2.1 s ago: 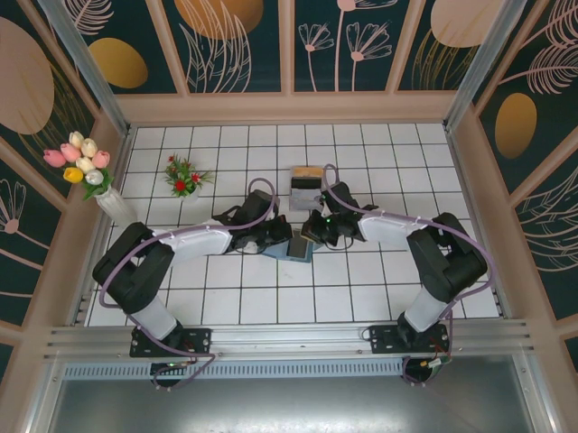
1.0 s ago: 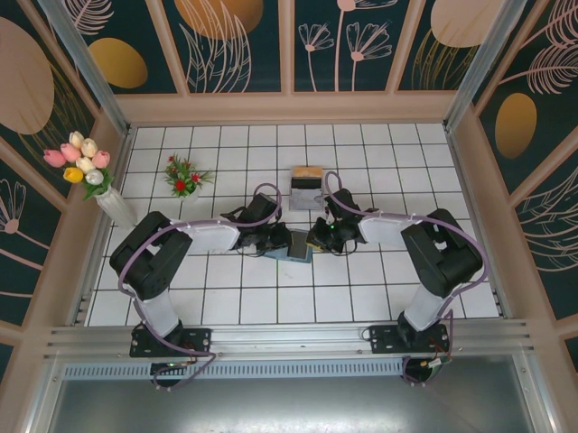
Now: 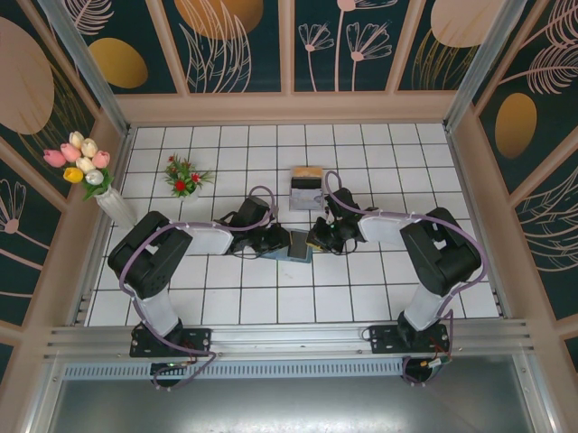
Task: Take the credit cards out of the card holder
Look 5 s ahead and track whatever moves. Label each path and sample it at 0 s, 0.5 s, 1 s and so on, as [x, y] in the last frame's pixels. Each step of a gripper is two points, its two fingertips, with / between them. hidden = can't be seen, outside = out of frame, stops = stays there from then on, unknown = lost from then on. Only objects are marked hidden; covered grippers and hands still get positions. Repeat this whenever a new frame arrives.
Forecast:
black credit card: [298, 244] [296, 244] [293, 243] [291, 243] [290, 243] [289, 244] [287, 243] [278, 234] [276, 214] [287, 197] [294, 192]
robot's left gripper: [288, 244]/[291, 243] [289, 244]/[291, 243] [288, 244]/[289, 244] [282, 242]/[282, 242] [280, 243]/[280, 243] [279, 244]/[281, 243] [283, 245]/[284, 244] [273, 237]/[273, 237] [268, 212]/[269, 212] [282, 197]/[282, 196] [287, 194]/[288, 193]
robot's right gripper: [308, 244]/[311, 245] [308, 244]/[311, 245] [308, 243]/[310, 245] [307, 243]/[310, 245] [301, 234]/[303, 235] [296, 244]/[298, 245] [296, 244]/[298, 245] [297, 243]/[300, 244] [291, 203]/[302, 209] [294, 187]/[301, 194] [291, 187]/[294, 192]

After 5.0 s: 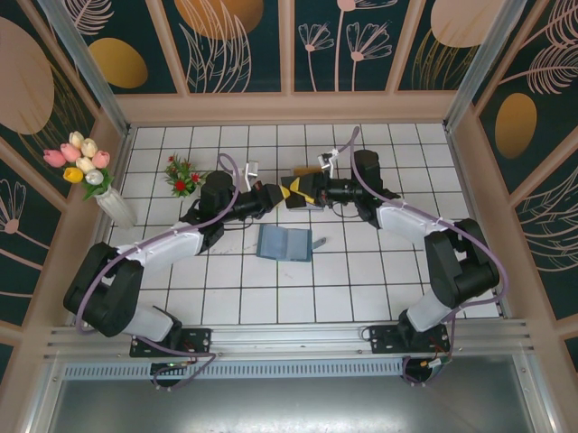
black credit card: [294, 192] [293, 195] [298, 178] [303, 161] [308, 163] [308, 168] [306, 175] [307, 177] stops
robot's left gripper: [287, 194]/[288, 193] [284, 198]/[286, 196] [257, 207]/[270, 192] [227, 225]/[245, 208] [227, 227]/[246, 209] [229, 226]/[248, 209] [230, 226]/[248, 209] [232, 228]/[250, 211] stops
robot's right gripper: [291, 187]/[294, 192] [293, 193]/[293, 194] [301, 183]/[302, 183] [303, 160]/[304, 160] [304, 159]/[304, 159] [307, 166]/[307, 166] [305, 174]/[305, 174] [306, 177]/[306, 176] [307, 178]/[307, 177] [305, 183]/[305, 182] [306, 183]/[307, 181]

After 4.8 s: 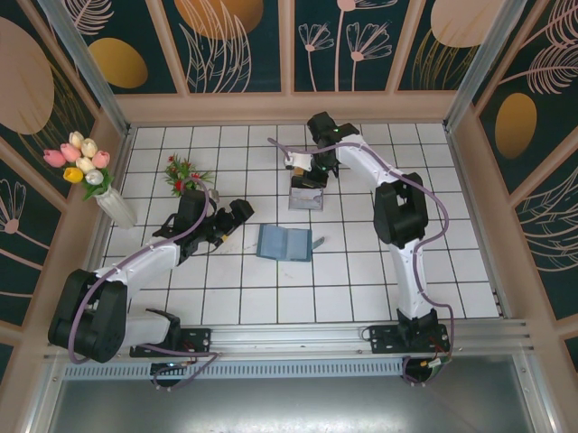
blue card holder: [284, 244] [284, 244] [284, 244] [284, 244] [284, 244] [289, 244] [289, 244] [290, 243] [297, 242] stops
robot's left gripper: [233, 229]/[251, 212] [234, 228]/[252, 211] [234, 228]/[252, 211] [238, 232]/[255, 222] [249, 239]/[260, 232] [262, 238]/[268, 233] [261, 237]/[269, 232] [267, 243]/[273, 239] [284, 236]/[285, 235] [288, 240]/[291, 237] [289, 238]/[290, 237]
robot's right gripper: [306, 183]/[306, 182] [306, 184]/[307, 179] [305, 180]/[306, 175] [300, 173]/[306, 168] [293, 221]/[298, 221] [303, 239]/[308, 241] stops

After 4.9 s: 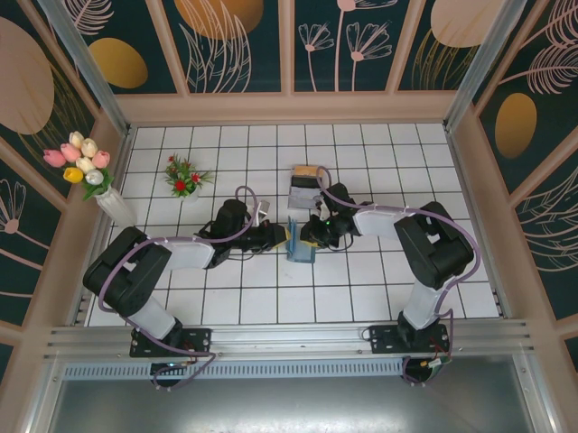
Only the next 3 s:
robot's left gripper: [289, 239]/[290, 237] [286, 240]/[290, 238] [255, 216]/[275, 210] [164, 202]/[197, 187] [138, 218]/[172, 203] [141, 219]/[174, 208] [148, 209]/[182, 201]
robot's right gripper: [302, 241]/[307, 243] [318, 232]/[323, 235] [357, 189]/[370, 197] [403, 167]/[433, 183] [412, 198]/[442, 213] [399, 199]/[429, 207] [392, 197]/[422, 201]

